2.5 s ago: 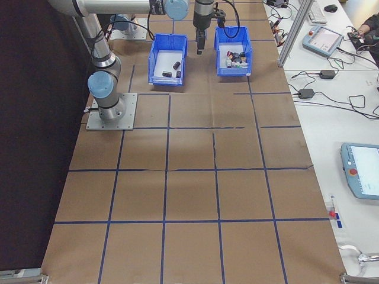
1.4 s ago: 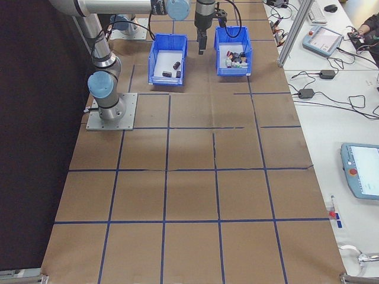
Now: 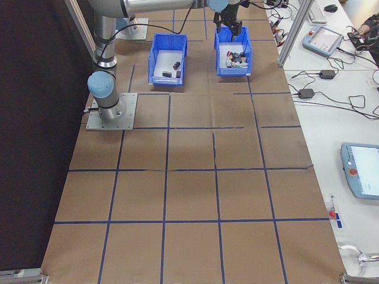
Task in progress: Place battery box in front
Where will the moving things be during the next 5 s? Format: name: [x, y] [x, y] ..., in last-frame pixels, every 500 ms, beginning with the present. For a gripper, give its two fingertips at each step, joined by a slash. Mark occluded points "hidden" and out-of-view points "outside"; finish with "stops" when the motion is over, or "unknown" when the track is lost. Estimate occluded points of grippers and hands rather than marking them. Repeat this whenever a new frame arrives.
blue bin with black batteries: [168, 60] [168, 60] [168, 60] [168, 60] [168, 60] [169, 60] [171, 59] [175, 55] [182, 46] [191, 35] [202, 29]
blue bin with colorful buttons: [233, 52] [233, 52] [233, 52] [233, 52] [233, 52] [234, 51] [238, 49] [244, 49] [253, 55] [246, 70] [236, 82]
right gripper: [233, 38]/[218, 32] [232, 31]/[215, 28] [231, 28]/[214, 27] [230, 33]/[214, 32] [229, 38]/[214, 37] [228, 41]/[216, 40] [227, 38]/[221, 38] [230, 37]/[228, 37] [236, 43]/[234, 43] [228, 56]/[226, 56] [218, 67]/[216, 67]
left gripper: outside outside outside outside outside [149, 45]/[163, 46] [153, 46]/[161, 46] [159, 43]/[161, 43] [167, 32]/[169, 32] [176, 22]/[178, 22] [186, 16]/[189, 16]

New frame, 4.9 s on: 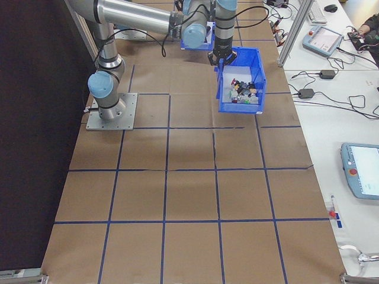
blue bin with black batteries: [198, 27] [213, 32] [228, 37] [234, 45] [237, 52] [233, 56] stops
blue bin with colorful buttons: [240, 81] [223, 84] [205, 86] [197, 87] [193, 87] [190, 84] [187, 81] [184, 77] [182, 73] [181, 65] [180, 65]
right gripper: [223, 66]/[220, 66] [205, 69]/[202, 69] [186, 73]/[184, 73] [179, 73]/[176, 73] [174, 73]/[171, 73] [171, 71]/[169, 71] [169, 68]/[167, 68] [167, 64]/[165, 64] [166, 60]/[163, 60] [166, 53]/[163, 53] [169, 51]/[162, 51]
left gripper: [182, 14]/[185, 14] [197, 20]/[199, 20] [212, 25]/[214, 25] [217, 32]/[219, 32] [219, 39]/[221, 39] [216, 42]/[219, 42] [211, 33]/[217, 33] [204, 20]/[216, 21] [200, 9]/[214, 11] outside outside

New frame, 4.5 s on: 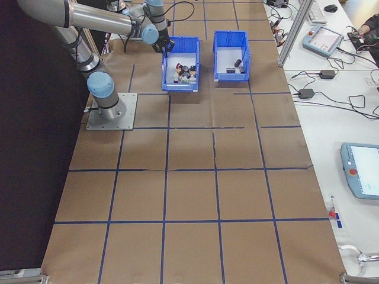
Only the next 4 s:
right gripper: [166, 53]/[163, 53] [169, 51]/[162, 51] [172, 50]/[160, 50] [175, 48]/[158, 49] [184, 50]/[172, 48] [194, 51]/[188, 47] [202, 53]/[201, 47] [202, 55]/[201, 49] [201, 57]/[202, 51]

